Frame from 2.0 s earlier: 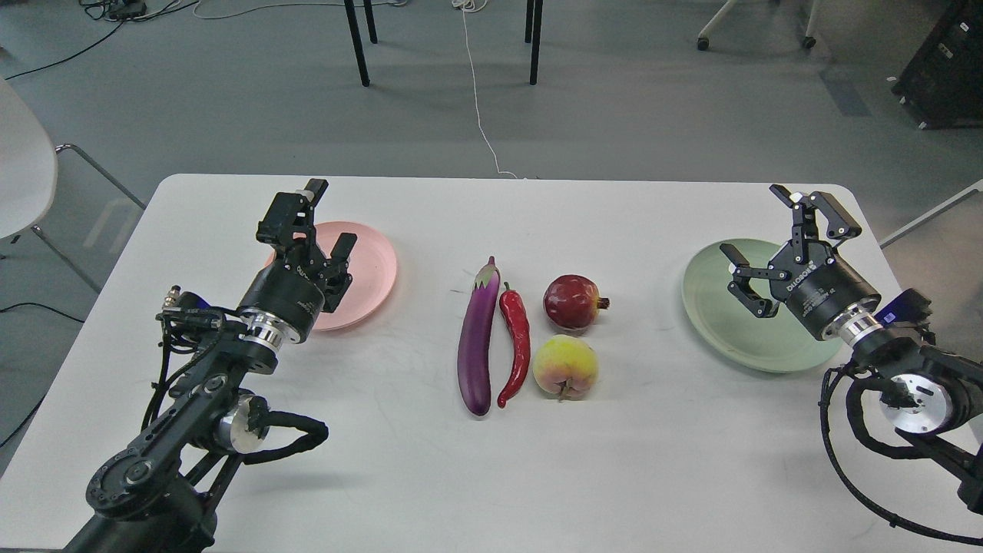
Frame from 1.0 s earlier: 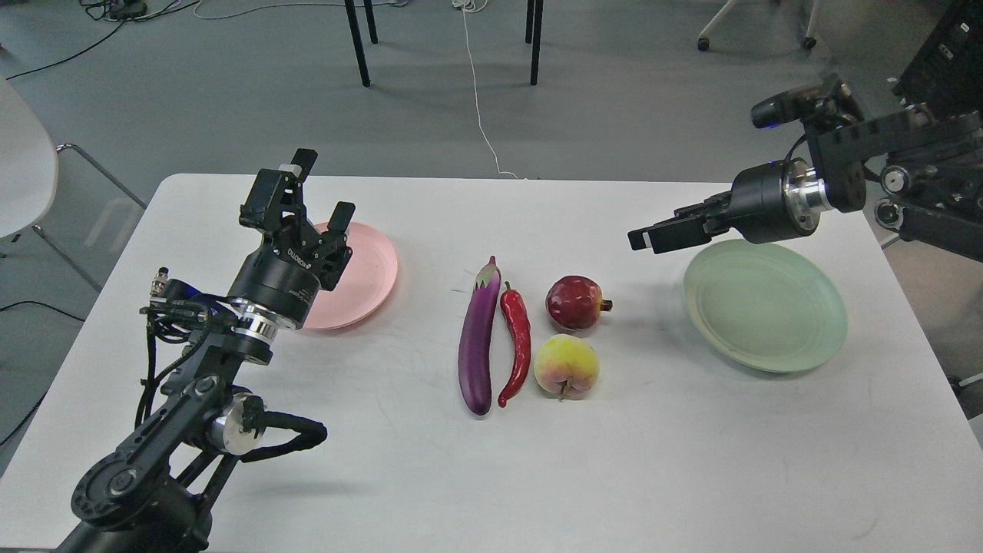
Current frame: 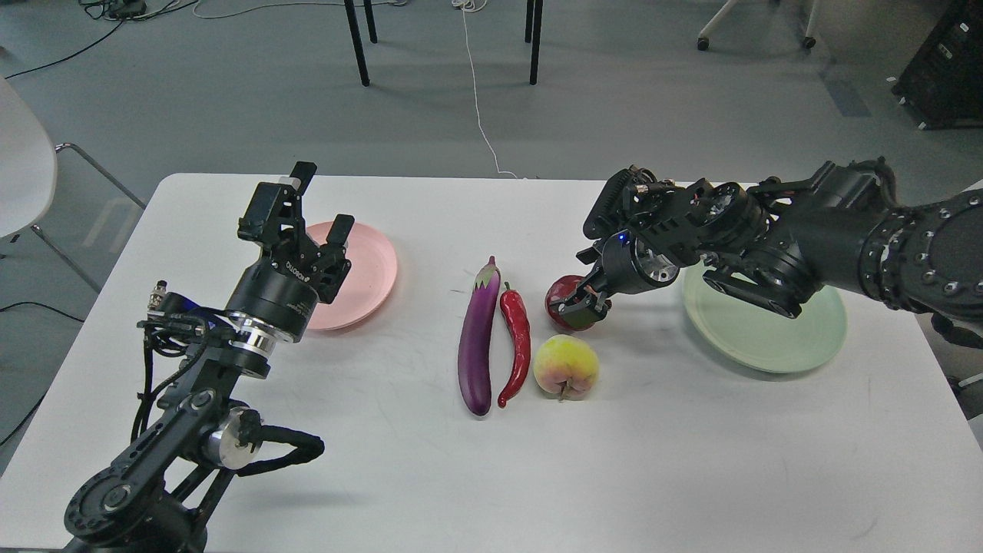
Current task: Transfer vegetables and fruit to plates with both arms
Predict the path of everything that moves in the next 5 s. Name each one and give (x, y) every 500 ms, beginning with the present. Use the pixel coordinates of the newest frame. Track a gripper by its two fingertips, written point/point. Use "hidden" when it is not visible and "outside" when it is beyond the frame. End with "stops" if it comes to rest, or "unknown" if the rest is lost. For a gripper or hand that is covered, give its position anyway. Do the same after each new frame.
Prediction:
dark red pomegranate: (573, 301) (652, 268) (730, 236) (799, 256) (803, 272) (777, 262) (808, 288) hidden hidden (805, 278) (805, 278)
yellow-pink peach: (565, 367) (565, 367) (565, 367) (565, 367) (565, 367) (565, 367) (565, 367) (565, 367) (564, 367) (628, 269) (733, 277)
robot's right gripper: (555, 308)/(578, 268) (558, 300)/(570, 279) (673, 206)/(691, 186) (785, 258)/(808, 238) (784, 278)/(825, 244) (697, 241)/(739, 209) (558, 333)/(587, 290) (540, 378)/(563, 328) (544, 386)/(558, 354) (577, 291)/(593, 267) (729, 283)/(750, 260)

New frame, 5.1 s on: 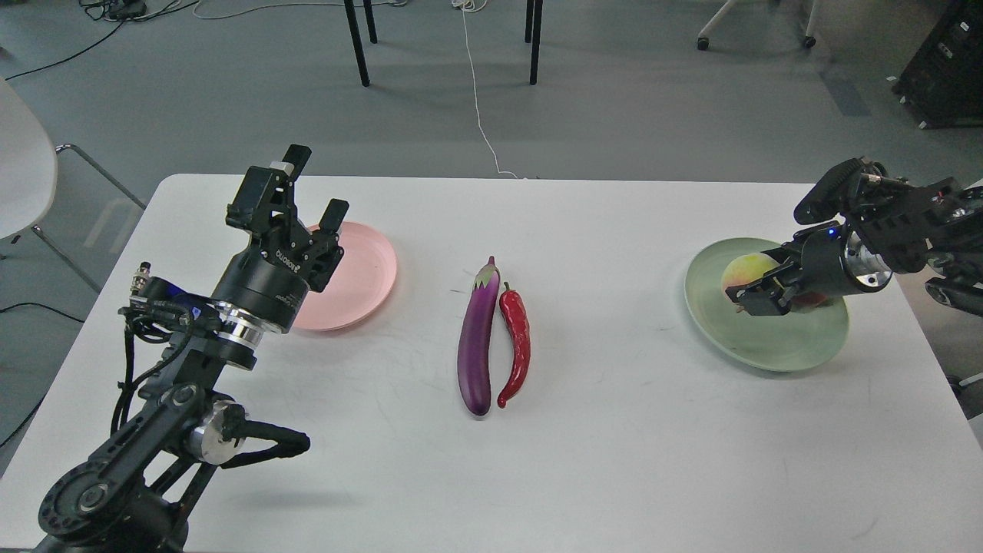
yellow-pink peach: (753, 283) (757, 304) stops
purple eggplant: (478, 338) (478, 338) (478, 338) (478, 338) (478, 338) (478, 338) (478, 338) (478, 338) (477, 337) (471, 327) (414, 272)
robot's left gripper: (296, 151)/(339, 201) (296, 150)/(340, 200) (297, 150)/(340, 200) (338, 160)/(366, 208) (497, 274)/(464, 271) (494, 321)/(453, 281) (505, 345)/(461, 313) (499, 357)/(455, 328) (492, 350)/(475, 340) (479, 335)/(470, 330) (424, 266)/(413, 263)
robot's right gripper: (731, 294)/(753, 271) (737, 324)/(773, 286) (720, 211)/(767, 183) (739, 96)/(735, 152) (765, 153)/(724, 213) (804, 169)/(762, 228) (814, 163)/(771, 222) (819, 162)/(775, 221) stops

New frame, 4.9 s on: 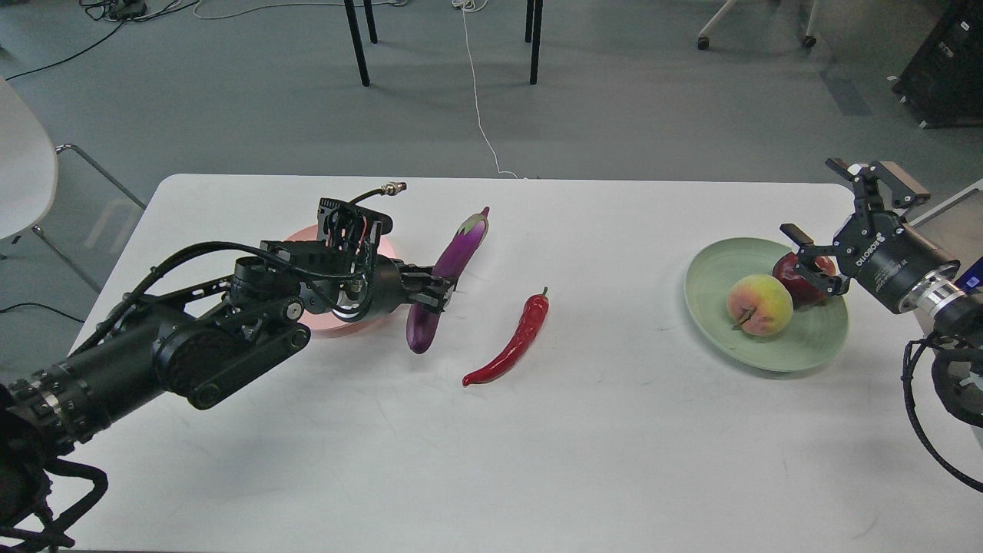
purple eggplant: (444, 280) (343, 254) (309, 261) (300, 272) stops
red chili pepper: (515, 341) (515, 341) (515, 341) (515, 341) (515, 341) (515, 341) (515, 341) (507, 328) (494, 305) (434, 289) (361, 276)
robot's left gripper: (450, 287)/(440, 283) (351, 260)/(338, 257) (325, 269)/(298, 264) (331, 271)/(282, 263) (440, 249)/(392, 228) (549, 334)/(505, 295) (567, 360)/(524, 322) (546, 354)/(516, 329) (528, 329)/(520, 323) (417, 261)/(407, 255) (384, 273)/(350, 253)

